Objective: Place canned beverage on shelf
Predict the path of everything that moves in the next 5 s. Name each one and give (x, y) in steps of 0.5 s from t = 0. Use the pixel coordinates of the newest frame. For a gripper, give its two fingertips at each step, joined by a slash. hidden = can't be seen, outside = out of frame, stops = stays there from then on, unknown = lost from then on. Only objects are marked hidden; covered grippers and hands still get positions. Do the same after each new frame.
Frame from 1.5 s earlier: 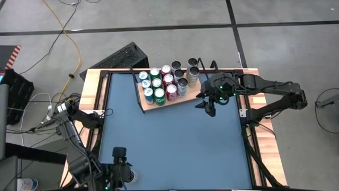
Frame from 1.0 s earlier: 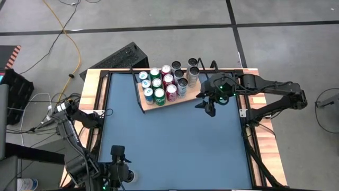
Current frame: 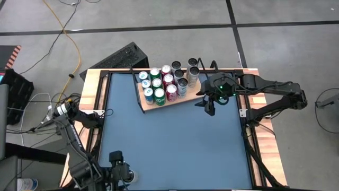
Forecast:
silver can with black top: (131, 176) (131, 176) (131, 176) (131, 176) (133, 164) hidden hidden hidden (165, 142) (161, 141) (162, 141)
robot's left gripper: (129, 167)/(129, 184) (133, 173)/(132, 190) (132, 172)/(131, 189) (130, 169)/(129, 186) (132, 166)/(130, 177) (136, 150)/(130, 158) (158, 136)/(150, 141) (172, 133)/(164, 137) (168, 138)/(159, 144) (164, 139)/(155, 144) (165, 138)/(156, 143)
robot's right gripper: (195, 104)/(196, 96) (195, 104)/(196, 95) (195, 104)/(196, 95) (195, 104)/(196, 95) (195, 104)/(196, 95) (196, 104)/(196, 94) (199, 97)/(199, 88) (203, 87)/(203, 78) (203, 84)/(204, 75) stops

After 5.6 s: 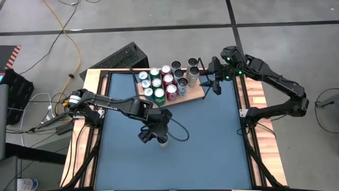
silver can with black top: (163, 140) (163, 140) (163, 140) (163, 140) (163, 140) (163, 140) (163, 140) (163, 140) (162, 139) (169, 125) (181, 103)
robot's left gripper: (166, 129)/(156, 138) (159, 118)/(157, 132) (138, 125)/(139, 140) (133, 133)/(135, 149) (132, 135)/(133, 151) (133, 132)/(135, 149) (133, 132)/(135, 148) (133, 131)/(135, 148) (133, 131)/(135, 148) (134, 130)/(136, 146) (135, 126)/(138, 142)
robot's right gripper: (199, 84)/(200, 75) (191, 105)/(188, 96) (174, 131)/(169, 122) (166, 143)/(160, 135) (166, 146)/(158, 136) (166, 144)/(158, 132) (164, 144)/(156, 132) (164, 146)/(157, 134) (164, 144)/(159, 136) (164, 130)/(161, 122) (191, 100)/(190, 92)

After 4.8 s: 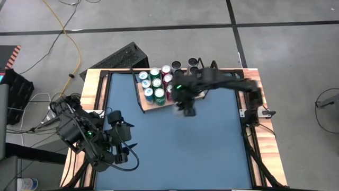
silver can with black top: (179, 106) (186, 99) (193, 93) (199, 87) (198, 87) stops
robot's left gripper: (135, 128)/(137, 144) (137, 119)/(141, 135) (139, 114)/(144, 129) (139, 111)/(145, 126) (139, 110)/(145, 125) (139, 110)/(145, 125) (139, 110)/(145, 125) (139, 110)/(145, 125) (139, 109)/(146, 124) (139, 108)/(146, 123) (140, 107)/(146, 122)
robot's right gripper: (177, 109)/(175, 101) (197, 94)/(198, 87) (198, 91)/(198, 84) (199, 88)/(199, 81) (197, 87)/(197, 80) (197, 87)/(197, 80) (196, 87)/(197, 79) (197, 87)/(197, 80) (196, 88)/(196, 80) (197, 88)/(198, 77) (200, 84)/(201, 73)

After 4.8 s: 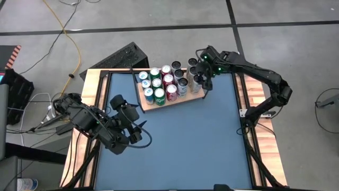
robot's left gripper: (140, 107)/(146, 121) (140, 107)/(147, 121) (148, 108)/(153, 124) (122, 80)/(128, 96) (117, 83)/(122, 95) (112, 88)/(112, 99) (112, 91)/(111, 101) (119, 99)/(117, 111) (120, 101)/(119, 112) (121, 101)/(121, 112) (119, 96)/(122, 106)
robot's right gripper: (198, 83)/(199, 72) (201, 81)/(202, 70) (210, 63)/(212, 48) (241, 66)/(246, 52) (252, 76)/(256, 65) (249, 82)/(252, 74) (234, 87)/(237, 81) (224, 96)/(225, 88) (217, 104)/(216, 95) (214, 105)/(214, 96) (211, 108)/(211, 101)

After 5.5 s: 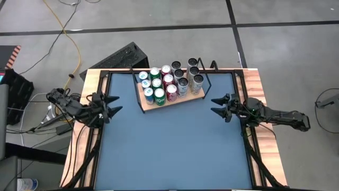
robot's left gripper: (120, 97)/(122, 107) (120, 98)/(122, 107) (120, 98)/(122, 107) (120, 98)/(122, 107) (120, 98)/(122, 107) (120, 99)/(123, 109) (119, 99)/(123, 109) (119, 99)/(123, 109) (119, 99)/(123, 109) (119, 99)/(123, 109) (121, 141)/(116, 151)

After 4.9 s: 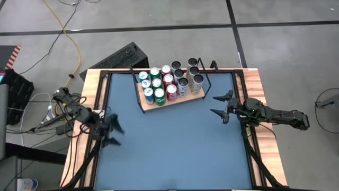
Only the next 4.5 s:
robot's left gripper: (125, 129)/(123, 140) (124, 140)/(115, 151) (131, 127)/(126, 137) stops

